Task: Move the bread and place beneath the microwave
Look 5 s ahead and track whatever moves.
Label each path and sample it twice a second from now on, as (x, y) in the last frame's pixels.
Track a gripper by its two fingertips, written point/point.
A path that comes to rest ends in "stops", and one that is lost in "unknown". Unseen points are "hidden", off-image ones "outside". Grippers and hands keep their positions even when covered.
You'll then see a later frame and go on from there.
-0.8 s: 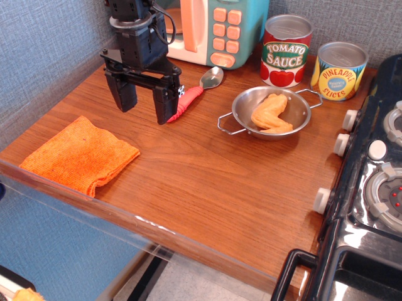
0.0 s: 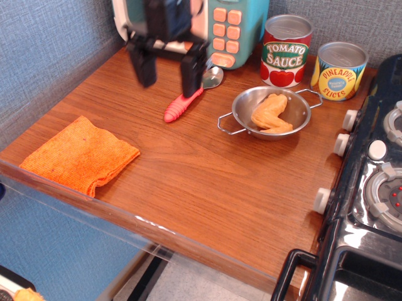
toy chicken wing: (270, 115) (270, 115) (270, 115) (270, 112) (270, 108) (280, 101) (266, 76) (193, 51) (147, 57) (132, 71) (133, 80)
black robot gripper: (147, 86)/(190, 96) (186, 93)/(229, 104) (226, 101)/(269, 112) (245, 106)/(286, 117) (251, 110)/(288, 119) (260, 100)/(295, 103) (246, 74)/(279, 74) (175, 47)/(205, 47) (133, 54)/(160, 55) (118, 68)/(143, 69) (118, 74)/(149, 76)

